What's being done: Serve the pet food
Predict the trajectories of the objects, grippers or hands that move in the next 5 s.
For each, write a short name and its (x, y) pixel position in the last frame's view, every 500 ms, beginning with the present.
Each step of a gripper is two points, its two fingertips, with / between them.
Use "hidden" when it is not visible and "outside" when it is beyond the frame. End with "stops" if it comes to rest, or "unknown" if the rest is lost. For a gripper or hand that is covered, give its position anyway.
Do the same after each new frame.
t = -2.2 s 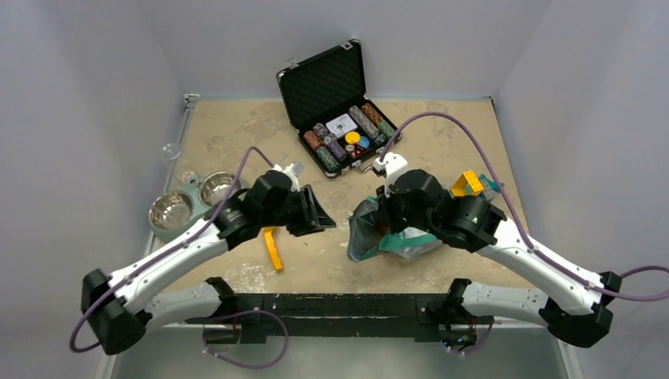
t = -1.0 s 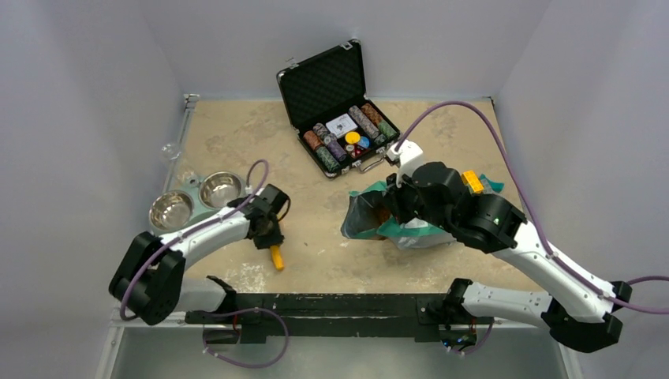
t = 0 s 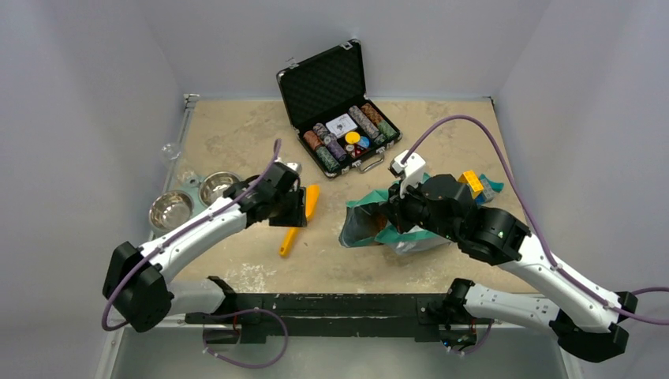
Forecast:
yellow plastic scoop: (303, 218) (313, 223) (318, 226) (325, 228) (326, 227) (327, 226) (328, 225) (329, 226) (329, 227) (328, 226) (317, 233)
portion of brown kibble: (377, 219) (377, 219) (377, 221) (374, 223) (372, 227) (373, 230) (376, 234) (378, 235) (378, 237) (375, 239) (380, 233)
robot's left gripper: (291, 224)/(306, 224) (296, 225)/(306, 226) (307, 234)/(318, 237) (318, 235)/(326, 236) (308, 239)/(319, 242) (312, 240)/(322, 242) (313, 253)/(327, 256) (325, 243)/(337, 246) (322, 241)/(332, 243) (330, 239)/(336, 240) (308, 250)/(314, 250)
robot's right gripper: (379, 207)/(379, 207) (380, 208)/(380, 208) (380, 209)/(380, 209) (376, 211)/(376, 211) (375, 214)/(375, 214) (371, 216)/(371, 216) (382, 217)/(382, 217) (384, 219)/(384, 219) (381, 220)/(381, 220) (379, 222)/(379, 222) (389, 206)/(389, 206)

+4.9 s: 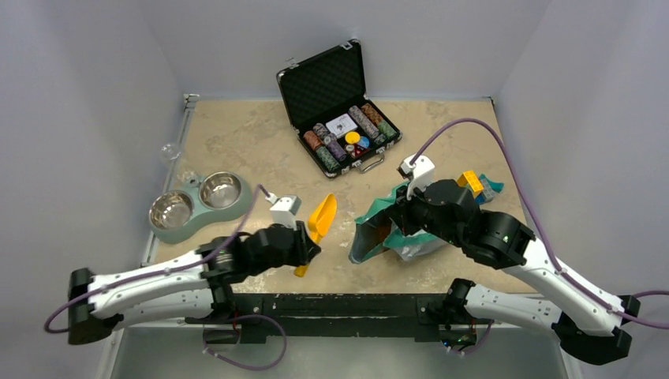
yellow plastic scoop: (318, 229) (313, 252) (327, 247) (336, 237) (349, 226) (341, 225) (385, 218) (402, 216) (399, 215) (387, 215) (375, 218)
teal pet food bag: (405, 223) (403, 219) (404, 217) (403, 217) (401, 217) (394, 220) (410, 218) (418, 210) (418, 206) stops
portion of brown kibble: (380, 233) hidden hidden hidden hidden hidden hidden hidden hidden hidden (384, 211)
robot's left gripper: (313, 248)/(319, 248) (301, 271)/(305, 271) (328, 264)/(334, 262) (329, 255)/(335, 253) (349, 240)/(355, 234) (333, 240)/(338, 234) (390, 234)/(394, 228) (405, 233)/(409, 228) (400, 225)/(402, 222) (375, 228)/(377, 225) (361, 235)/(363, 233)
robot's right gripper: (388, 209)/(388, 209) (383, 197)/(383, 197) (382, 201)/(382, 201) (381, 203)/(381, 203) (376, 205)/(376, 205) (358, 204)/(358, 204) (380, 206)/(380, 206) (389, 211)/(389, 211) (393, 201)/(393, 201) (396, 192)/(396, 192) (403, 192)/(403, 192)

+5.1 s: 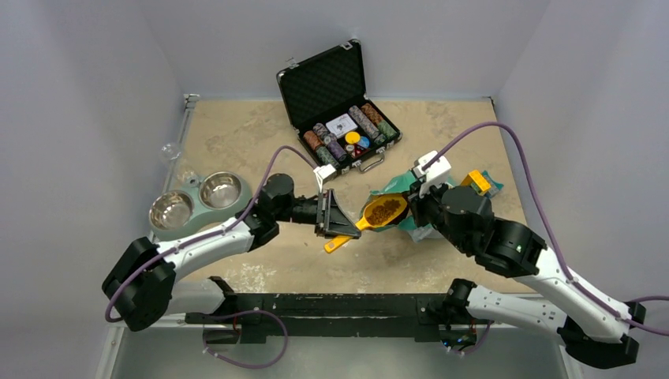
yellow plastic scoop: (372, 219) (351, 224) (352, 224) (359, 224) (367, 224) (376, 217) (365, 217) (358, 220) (354, 220) (348, 219) (341, 221)
teal pet food bag: (414, 205) (407, 207) (399, 211) (395, 217) (392, 221) (401, 209) (400, 205) stops
portion of brown kibble: (384, 211) (362, 216) hidden hidden hidden hidden (371, 208) (370, 210) (366, 210) (361, 208) (355, 208)
robot's left gripper: (359, 235)/(360, 233) (340, 240)/(342, 238) (319, 248)/(321, 244) (322, 255)/(325, 248) (367, 241)/(371, 235) (377, 227)/(380, 224) (356, 229)/(358, 228) (344, 240)/(345, 238) (338, 236)/(338, 233) (336, 237)/(335, 234) (329, 240)/(329, 238)
robot's right gripper: (404, 192)/(404, 192) (386, 196)/(386, 196) (337, 208)/(337, 208) (347, 223)/(347, 223) (356, 221)/(356, 221) (367, 204)/(367, 204) (382, 188)/(382, 188) (386, 189)/(386, 189) (387, 189)/(387, 189) (388, 183)/(388, 183) (393, 179)/(393, 179)

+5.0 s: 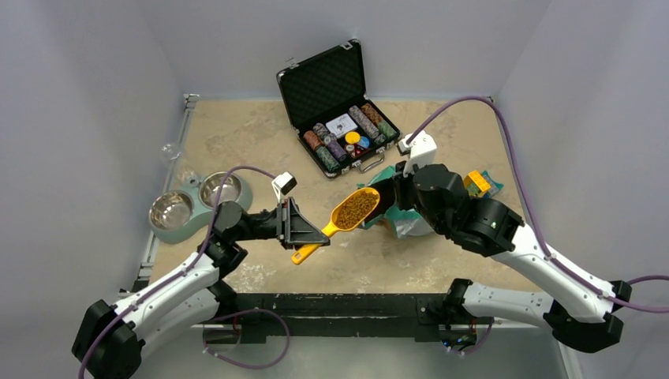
yellow plastic scoop: (341, 221) (336, 205) (315, 172) (287, 176) (256, 186) (243, 189) (234, 194) (233, 202) (235, 207) stops
portion of brown kibble: (354, 208) (348, 192) (320, 155) (284, 161) (249, 174) (234, 179) (223, 186) (222, 195) stops
robot's left gripper: (329, 240)/(328, 238) (324, 226)/(323, 224) (315, 188)/(315, 185) (292, 191)/(293, 188) (267, 196)/(266, 192) (252, 194)/(250, 190) (247, 196)/(244, 192) (247, 205)/(245, 200) (249, 213)/(247, 207) stops
robot's right gripper: (394, 179)/(394, 179) (400, 179)/(400, 179) (403, 183)/(403, 183) (404, 188)/(404, 188) (402, 193)/(402, 193) stops

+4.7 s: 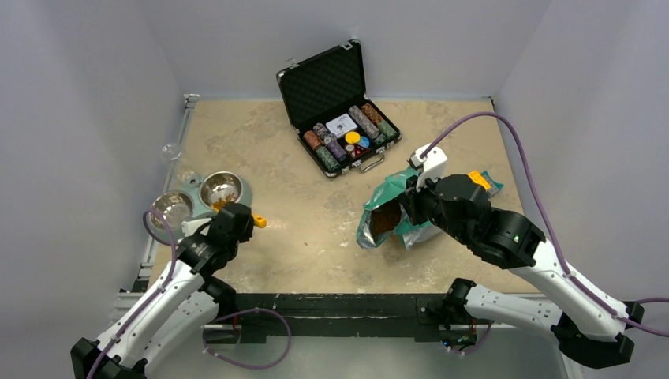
yellow plastic scoop: (235, 211) (234, 209) (233, 206) (232, 199) (229, 193) (226, 190) (228, 182) (231, 174) (286, 183) (307, 217) (344, 216)
robot's left gripper: (248, 217)/(247, 210) (247, 216)/(247, 209) (245, 213)/(244, 206) (247, 206)/(245, 199) (246, 196)/(244, 189) (241, 194)/(239, 187) (241, 173)/(239, 166) (244, 176)/(243, 169) (290, 190)/(293, 184) (297, 242)/(300, 239) (337, 232)/(340, 227)
robot's right gripper: (398, 195)/(398, 195) (398, 195)/(398, 195) (400, 195)/(400, 195) (403, 195)/(403, 195) (403, 194)/(403, 194) (404, 194)/(404, 194) (406, 194)/(406, 194) (407, 194)/(407, 194) (401, 179)/(401, 179) (394, 173)/(394, 173) (392, 182)/(392, 182)

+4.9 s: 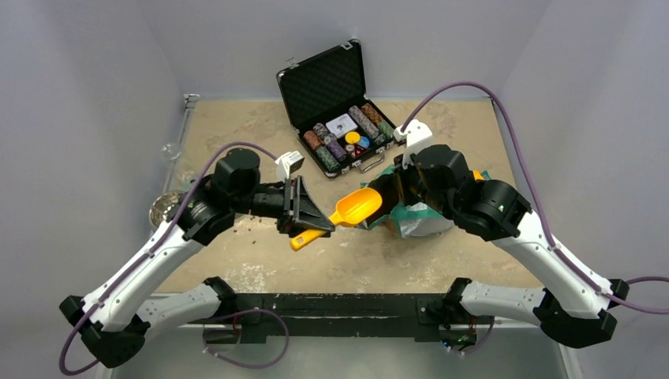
yellow plastic scoop: (342, 216) (365, 222) (389, 215) (403, 211) (387, 219) (382, 219) (374, 219) (373, 217) (381, 217) (381, 222) (376, 226)
teal pet food bag: (408, 202) (408, 206) (415, 206) (420, 202) (416, 203) (415, 203) (411, 205) (401, 212) stops
robot's left gripper: (331, 233)/(334, 228) (361, 233)/(365, 226) (399, 222)/(403, 215) (405, 222)/(407, 218) (384, 231)/(385, 228) (375, 231)/(375, 229) (368, 234)/(371, 229) (354, 224)/(358, 216) (381, 235)/(386, 229) (377, 237)/(380, 234) (367, 240)/(368, 238)
robot's right gripper: (394, 179)/(394, 179) (391, 191)/(391, 191) (391, 193)/(391, 193) (402, 192)/(402, 192) (405, 190)/(405, 190) (411, 189)/(411, 189) (407, 188)/(407, 188) (379, 197)/(379, 197) (390, 202)/(390, 202) (394, 202)/(394, 202) (396, 200)/(396, 200)

